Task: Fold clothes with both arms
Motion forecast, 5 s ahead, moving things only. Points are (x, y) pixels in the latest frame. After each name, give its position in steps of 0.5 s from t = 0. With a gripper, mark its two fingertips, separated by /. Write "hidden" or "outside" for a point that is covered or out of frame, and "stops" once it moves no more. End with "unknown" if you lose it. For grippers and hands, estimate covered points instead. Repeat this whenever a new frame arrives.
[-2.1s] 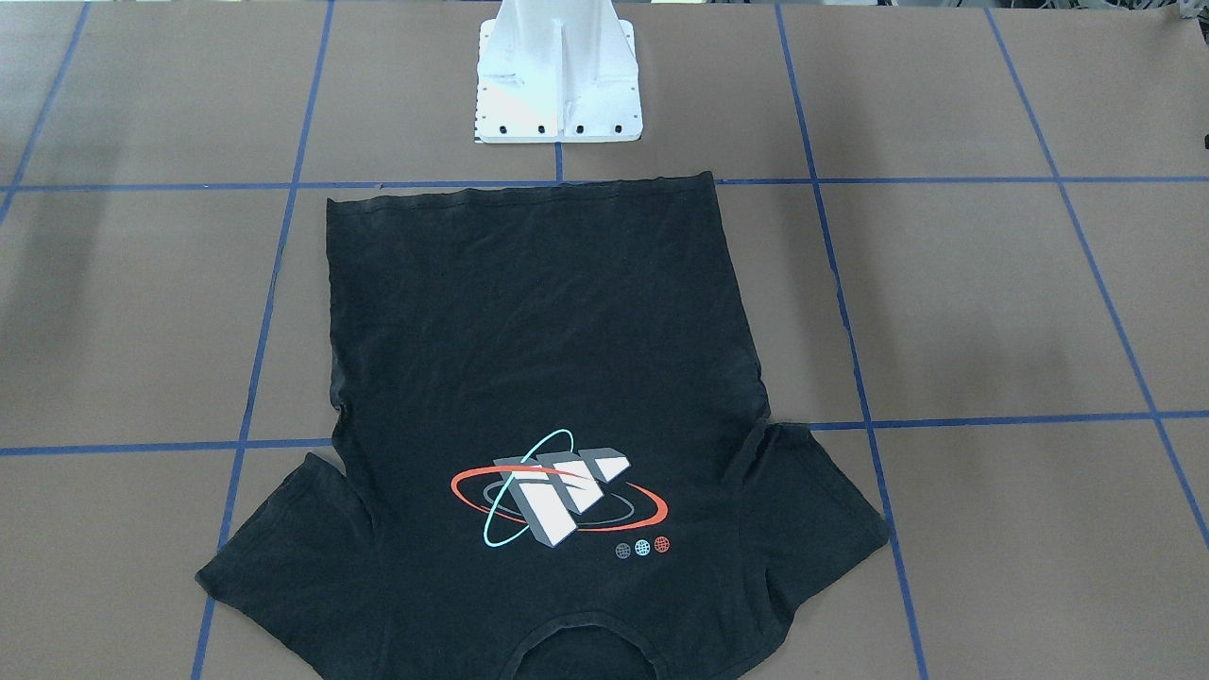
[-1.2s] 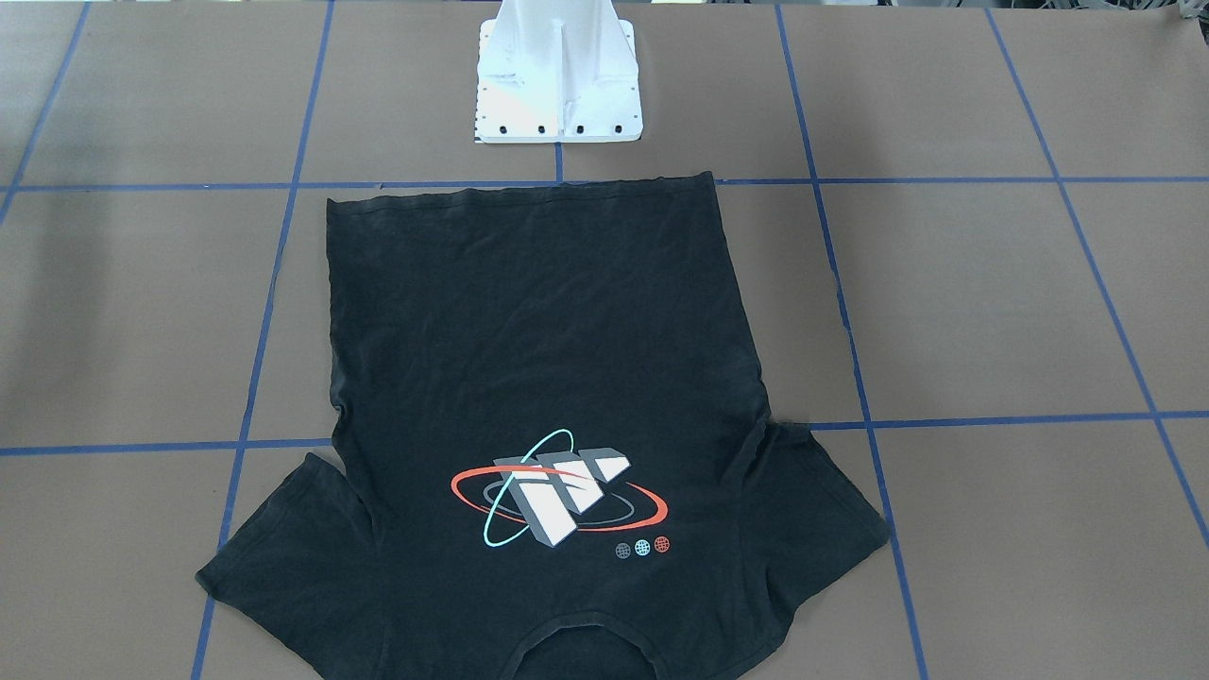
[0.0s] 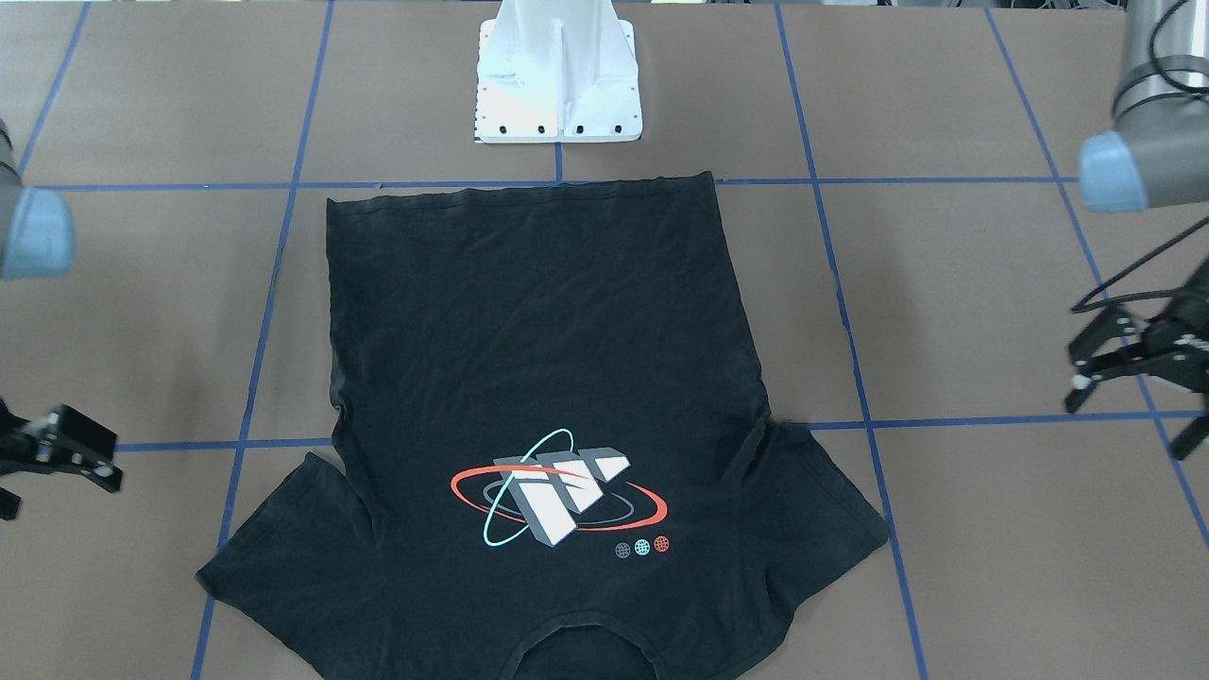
robot's left gripper: (1175, 453)/(1076, 410) (1051, 462)/(962, 422) (1045, 461)/(956, 421) (1045, 461)/(956, 421) (1046, 461)/(957, 422) (1046, 461)/(957, 422) (1046, 462)/(957, 423) (1054, 479)/(964, 445) (1004, 521)/(924, 499) (939, 528)/(879, 520) (913, 546)/(868, 542)
robot's right gripper: (114, 484)/(19, 509) (210, 555)/(127, 574) (242, 572)/(171, 587) (241, 581)/(184, 592) (211, 579)/(209, 580) (286, 570)/(285, 570) (443, 552)/(441, 551) (505, 551)/(476, 549) (452, 532)/(367, 536) (318, 505)/(228, 523) (285, 497)/(194, 517)

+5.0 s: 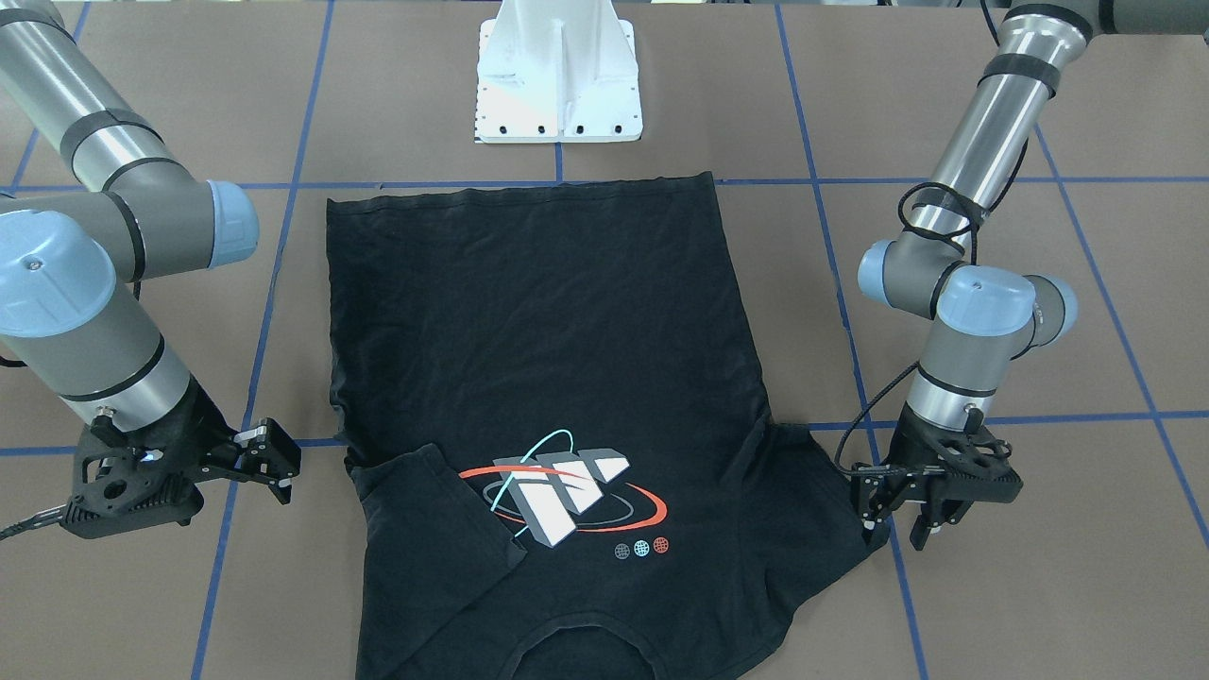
robot's left gripper: (913, 545)/(868, 542) (902, 544)/(864, 541) (900, 541)/(865, 538) (895, 541)/(871, 539) (872, 536)/(871, 536) (818, 515)/(817, 515) (702, 531)/(702, 531) (678, 535)/(676, 535) (744, 423)/(680, 421) (708, 265)/(645, 247) (718, 204)/(663, 194)
robot's right gripper: (286, 497)/(194, 517) (284, 497)/(193, 517) (287, 498)/(196, 518) (287, 498)/(196, 518) (288, 498)/(197, 518) (289, 498)/(198, 518) (291, 497)/(199, 517) (299, 494)/(208, 514) (353, 420)/(271, 436) (358, 293)/(287, 302) (321, 219)/(255, 228)

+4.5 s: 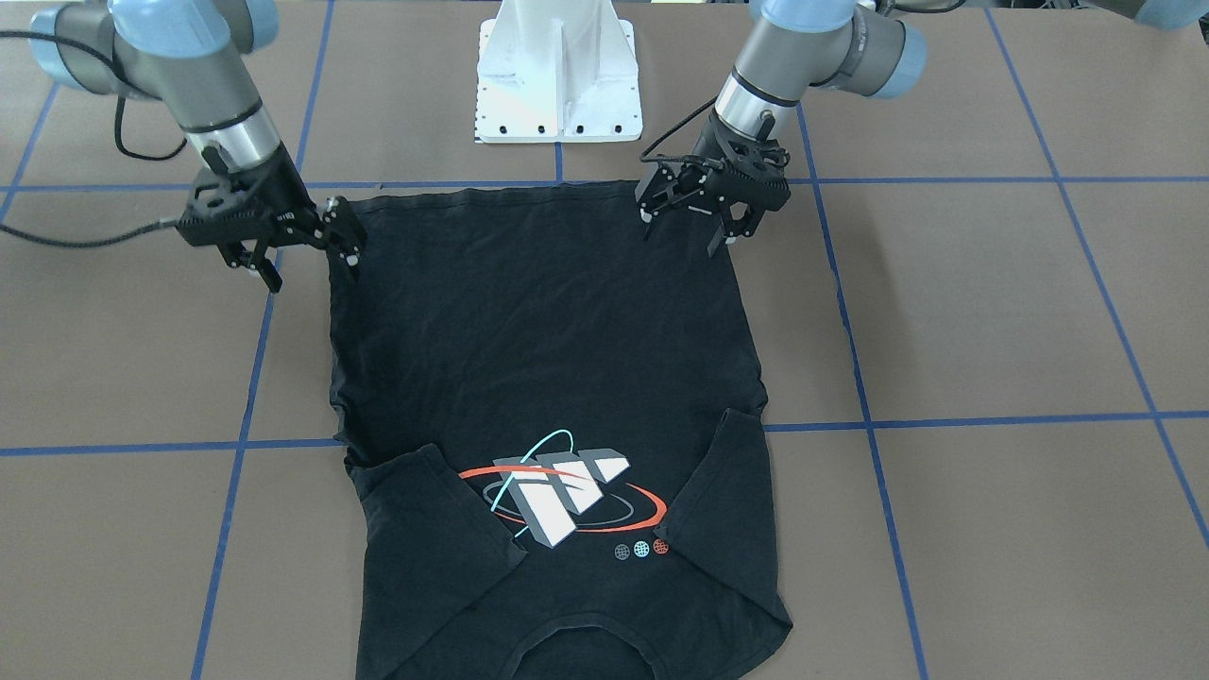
robot's left gripper: (709, 257)/(647, 240) (718, 200)/(663, 190) (716, 174)/(667, 169) (713, 175)/(674, 172) (716, 179)/(682, 177) (714, 182)/(689, 181) (702, 182)/(701, 182) (699, 177)/(698, 177) stops
robot's right gripper: (354, 282)/(283, 291) (318, 215)/(253, 225) (306, 206)/(241, 217) (306, 206)/(242, 217) (308, 205)/(243, 217) (309, 205)/(244, 217) (308, 206)/(244, 217) (312, 205)/(253, 211) (339, 215)/(297, 218) (345, 213)/(312, 216) (343, 211)/(322, 213)

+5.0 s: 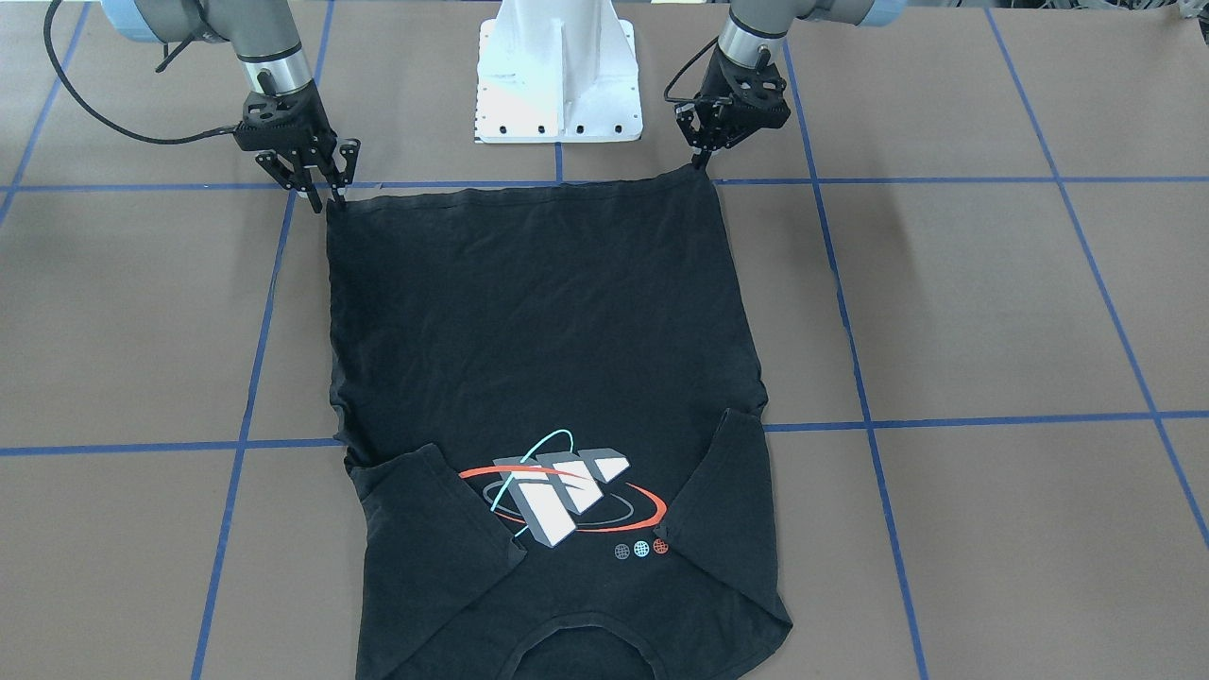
black t-shirt: (552, 446) (552, 445) (552, 444) (550, 405) (547, 329) (544, 258) (549, 308) (554, 355) (556, 370) (558, 377) (557, 382)
robot's left gripper: (698, 169)/(697, 169) (698, 167)/(697, 167) (697, 165)/(696, 165) (695, 127)/(694, 127) (695, 38)/(694, 38) (704, 8)/(702, 8) (721, 157)/(720, 157) (773, 228)/(771, 228) (781, 307)/(780, 307) (789, 397)/(787, 397) (794, 419)/(793, 420)
robot's right gripper: (343, 211)/(321, 213) (342, 209)/(325, 211) (333, 210)/(331, 210) (339, 176)/(337, 176) (329, 52)/(328, 52) (324, 21)/(323, 22) (329, 205)/(327, 205) (335, 279)/(333, 279) (335, 327)/(333, 327) (342, 388)/(340, 387) (306, 415)/(304, 415)

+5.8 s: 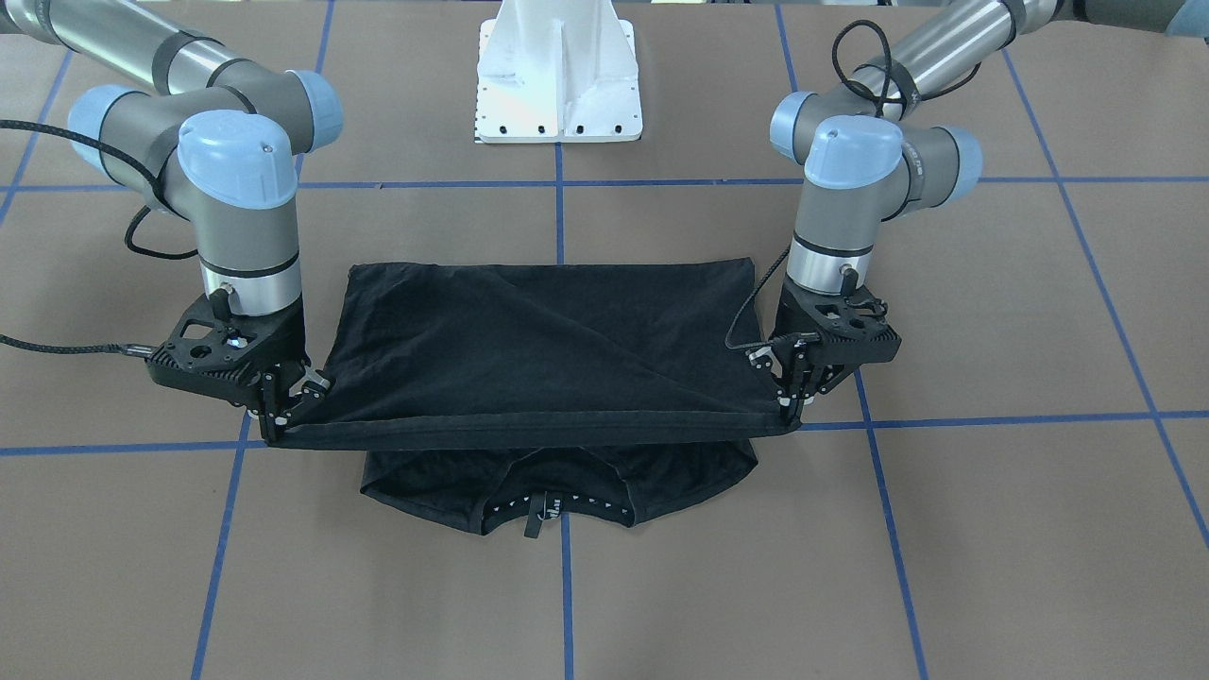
black t-shirt: (552, 387) (552, 388) (553, 390) (553, 391) (553, 391) (556, 392) (616, 419) (658, 445) (691, 470) (718, 491) (718, 491)
robot's left gripper: (790, 420)/(788, 420) (806, 401)/(763, 396) (815, 338)/(749, 323) (775, 289)/(717, 275) (751, 280)/(712, 272) (740, 281)/(738, 281) (824, 353)/(822, 353) (924, 532)/(922, 532) (997, 599)/(955, 589) (1080, 551)/(992, 528) (1086, 533)/(999, 510)
robot's right gripper: (277, 435)/(274, 435) (325, 422)/(269, 415) (338, 399)/(253, 394) (342, 394)/(257, 390) (343, 393)/(258, 388) (349, 390)/(265, 386) (375, 382)/(293, 382) (384, 377)/(303, 378) (422, 373)/(345, 373) (543, 418)/(471, 410) (575, 406)/(513, 398)

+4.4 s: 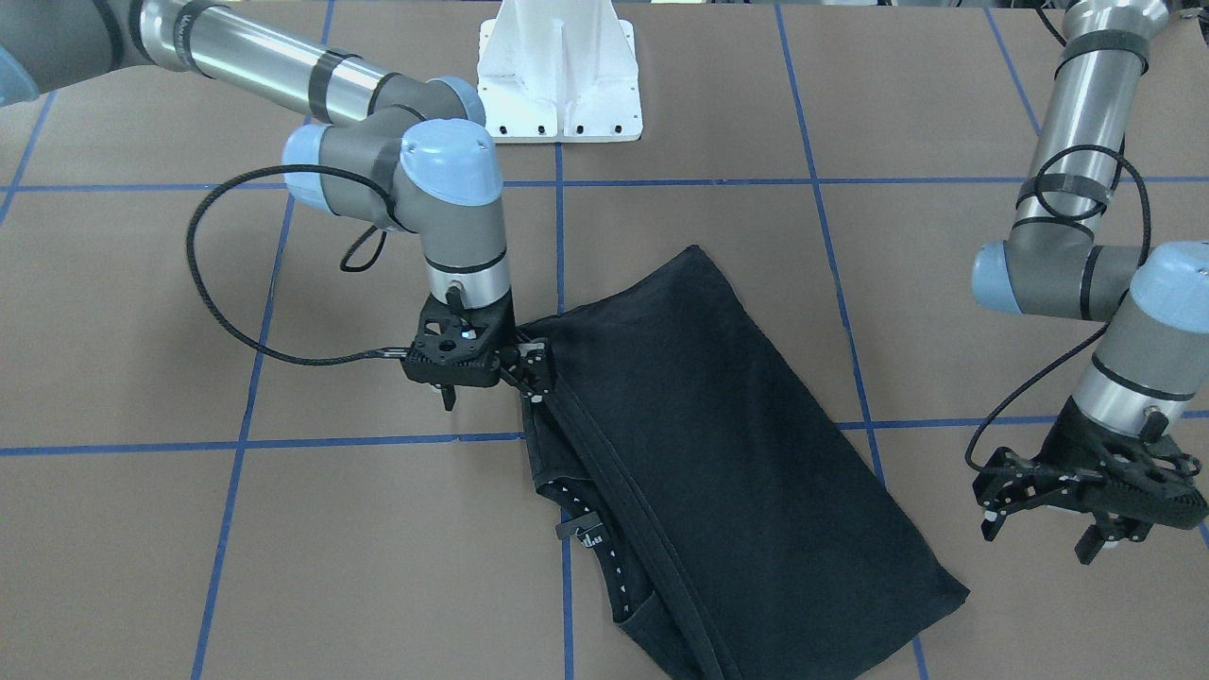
robot's left gripper: (1074, 562)/(987, 539) (1086, 533)/(999, 511) (1088, 530)/(1001, 508) (1088, 529)/(1001, 507) (1090, 518)/(1004, 497) stops
robot's right gripper: (523, 412)/(450, 405) (576, 408)/(511, 401) (565, 403)/(517, 397) (561, 400)/(521, 396) (539, 405)/(522, 403) (499, 385)/(499, 385) (500, 358)/(499, 358) (539, 387)/(521, 387) (572, 444)/(510, 440) (564, 459)/(513, 456) (549, 461)/(531, 460)

